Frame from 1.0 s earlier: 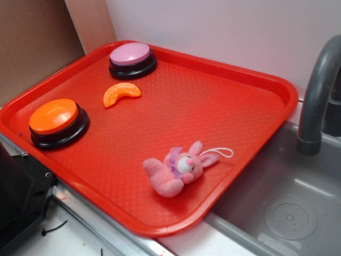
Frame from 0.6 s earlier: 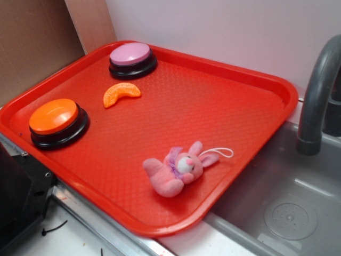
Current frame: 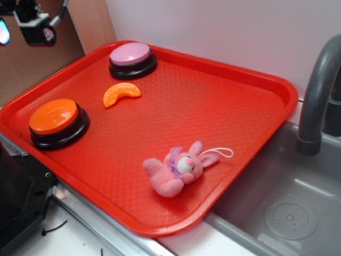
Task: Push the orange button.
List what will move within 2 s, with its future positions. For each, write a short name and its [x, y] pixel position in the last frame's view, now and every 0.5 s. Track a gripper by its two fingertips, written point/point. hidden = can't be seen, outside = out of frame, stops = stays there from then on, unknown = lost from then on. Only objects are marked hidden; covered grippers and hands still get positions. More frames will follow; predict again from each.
robot's right gripper: [10, 41]/[47, 42] [26, 81]/[64, 83] [40, 101]/[75, 104] [46, 103]/[81, 107] [35, 79]/[70, 83]

